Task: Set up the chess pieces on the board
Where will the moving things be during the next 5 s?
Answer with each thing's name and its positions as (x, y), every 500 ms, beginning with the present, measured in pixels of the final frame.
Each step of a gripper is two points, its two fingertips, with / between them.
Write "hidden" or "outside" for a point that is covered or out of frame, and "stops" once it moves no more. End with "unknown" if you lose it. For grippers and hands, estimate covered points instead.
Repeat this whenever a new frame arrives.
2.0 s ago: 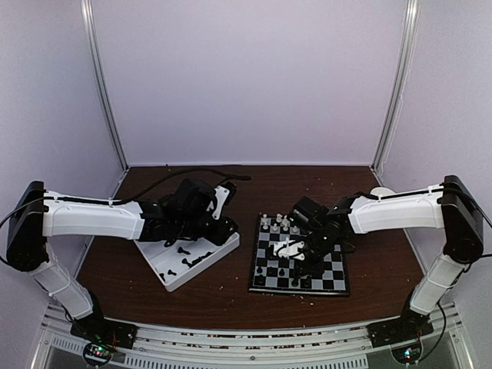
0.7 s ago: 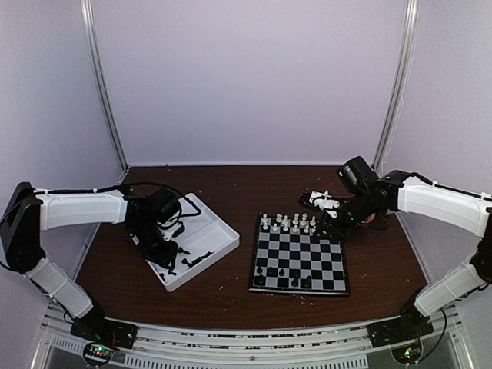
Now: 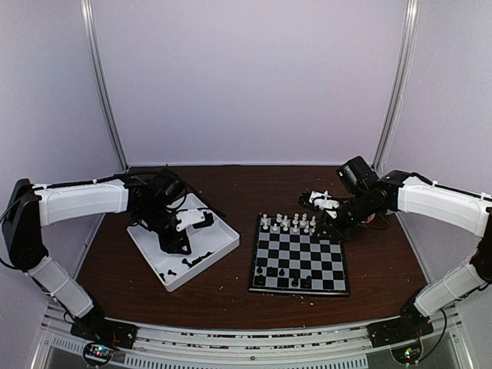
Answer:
left gripper: (181, 253)/(190, 253) (181, 262)/(190, 264) (181, 267)/(189, 268) (176, 269)/(184, 271) (172, 271)/(181, 271) (167, 272)/(177, 272) (165, 274)/(177, 273) (165, 278)/(174, 276) (165, 279)/(172, 278) (166, 272)/(173, 270) (168, 259)/(174, 257)

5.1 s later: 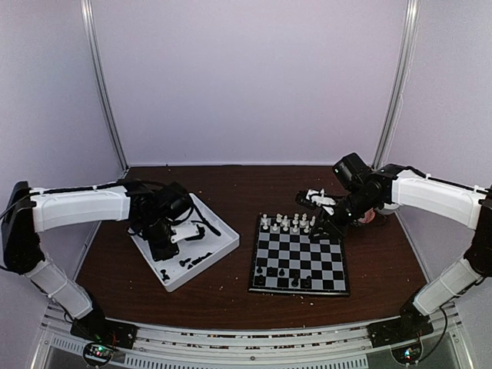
black chess rook: hidden (222, 219) (254, 225) (255, 225) (256, 226) (257, 227) (265, 229) (310, 244) (341, 282) stops
left gripper: (168, 258)/(174, 255) (219, 225)/(222, 222) (251, 229)/(254, 226) (252, 229)/(255, 226) (253, 230)/(256, 227) (254, 231)/(257, 228) (254, 232)/(257, 229) (243, 236)/(247, 232) (232, 225)/(237, 221) (230, 226)/(233, 222) (228, 227)/(232, 223)
right gripper: (309, 235)/(314, 239) (282, 213)/(287, 217) (256, 217)/(261, 220) (254, 217)/(259, 221) (255, 219)/(259, 222) (256, 221)/(260, 224) (264, 225)/(267, 227) (308, 242)/(312, 245) (339, 281)/(343, 283) stops

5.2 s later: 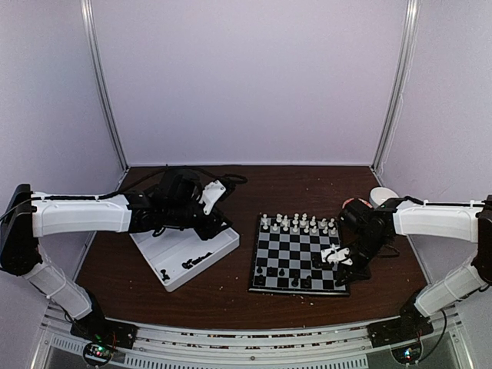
black chess bishop: (187, 264) (187, 264) (187, 264) (187, 264) (187, 264) (187, 264) (187, 262) (189, 246) (200, 233) (238, 229) (253, 229)
left gripper: (228, 228)/(231, 223) (220, 233)/(225, 228) (179, 252)/(186, 247) (182, 266)/(189, 263) (185, 268)/(191, 265) (185, 268)/(191, 266) (185, 267)/(189, 265) (187, 253)/(191, 250) (198, 240)/(202, 236) (236, 235)/(239, 232) (250, 234)/(253, 231)
right gripper: (335, 282)/(341, 284) (336, 279)/(343, 280) (324, 259)/(331, 262) (322, 256)/(329, 260) (322, 256)/(329, 260) (321, 256)/(328, 260) (320, 254)/(327, 258) (311, 238)/(317, 242) (295, 224)/(300, 228) (263, 222)/(267, 226) (253, 224)/(256, 227)

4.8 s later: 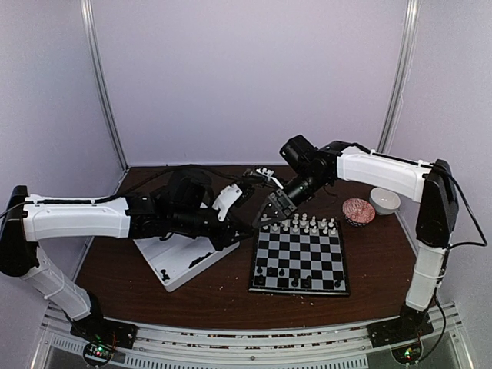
black chess bishop: (253, 229) (254, 229) (284, 231) (330, 268) (326, 278) (320, 282) stops
left gripper: (250, 234)/(253, 231) (251, 236)/(254, 232) (239, 244)/(242, 238) (228, 235)/(232, 230) (225, 234)/(229, 229) (224, 234)/(228, 229) (224, 236)/(227, 232) (220, 239)/(224, 234) (187, 256)/(194, 247) (165, 278)/(173, 275) (164, 280)/(173, 278)
right gripper: (253, 224)/(257, 227) (252, 226)/(255, 229) (282, 228)/(285, 231) (329, 266)/(332, 269) (325, 276)/(329, 278) (319, 280)/(324, 282) (317, 281)/(323, 283) (317, 279)/(325, 281) (325, 258)/(332, 261) (328, 250)/(334, 254) (328, 250)/(334, 255)

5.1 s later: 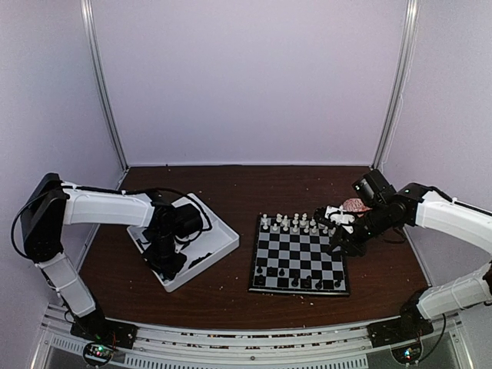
black chess pawn: hidden (168, 276) (167, 277) (167, 277) (172, 270) (178, 261) (178, 254) (174, 256) (183, 257) (185, 258) hidden
left gripper: (164, 280)/(173, 278) (178, 267)/(185, 265) (170, 274)/(177, 274) (167, 279)/(174, 278) (172, 272)/(178, 272) (177, 262)/(183, 263) (177, 255)/(182, 256) (173, 258)/(178, 259) (182, 258)/(187, 260) (183, 261)/(189, 257) (186, 261)/(191, 256)
right gripper: (327, 251)/(334, 255) (326, 253)/(332, 257) (326, 254)/(332, 258) (326, 254)/(332, 258) (326, 255)/(332, 259) (324, 255)/(331, 258) (320, 251)/(326, 254) (319, 251)/(325, 254) (319, 252)/(325, 255) stops

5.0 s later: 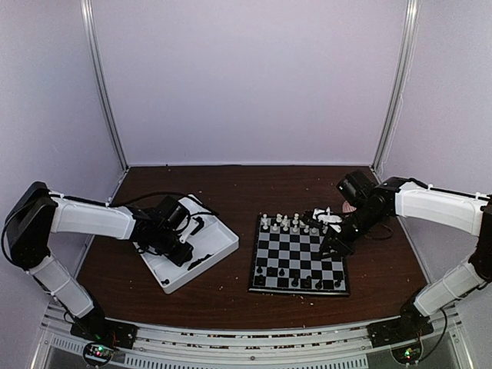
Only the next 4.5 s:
left gripper: (186, 261)/(191, 256) (186, 262)/(191, 257) (185, 264)/(190, 261) (186, 259)/(191, 255) (188, 253)/(191, 249) (190, 249)/(194, 245) (193, 247)/(196, 243) stops
right gripper: (318, 255)/(324, 258) (318, 255)/(324, 258) (318, 255)/(324, 258) (305, 246)/(311, 250) (291, 237)/(296, 241) (220, 226)/(224, 230) (195, 231)/(200, 237) (190, 238)/(196, 243) (193, 241)/(197, 245) (192, 238)/(196, 241)

